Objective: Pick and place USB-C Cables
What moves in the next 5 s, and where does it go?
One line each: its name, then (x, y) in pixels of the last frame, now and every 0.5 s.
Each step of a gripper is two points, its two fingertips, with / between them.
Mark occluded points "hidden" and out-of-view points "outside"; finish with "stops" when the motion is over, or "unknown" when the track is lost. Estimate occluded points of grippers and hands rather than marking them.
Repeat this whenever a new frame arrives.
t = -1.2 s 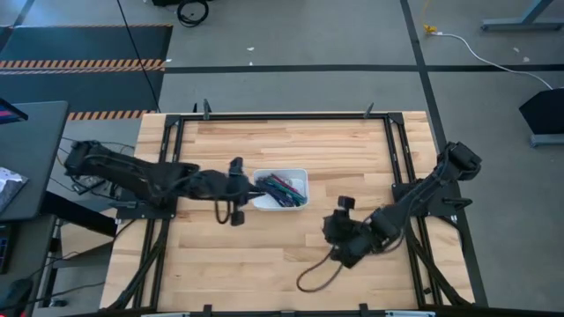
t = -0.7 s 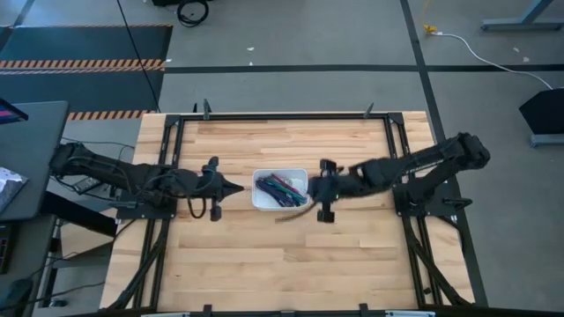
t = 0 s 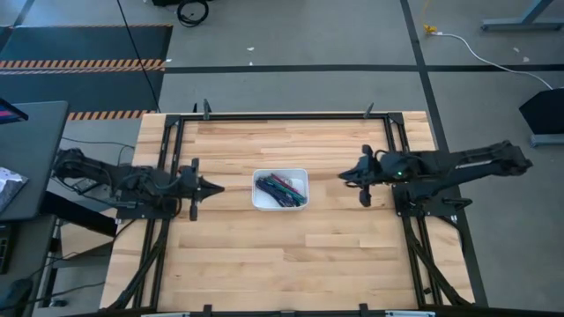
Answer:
robot's right gripper: (337, 176)/(337, 176) (350, 182)/(350, 182) (351, 188)/(351, 188) stops

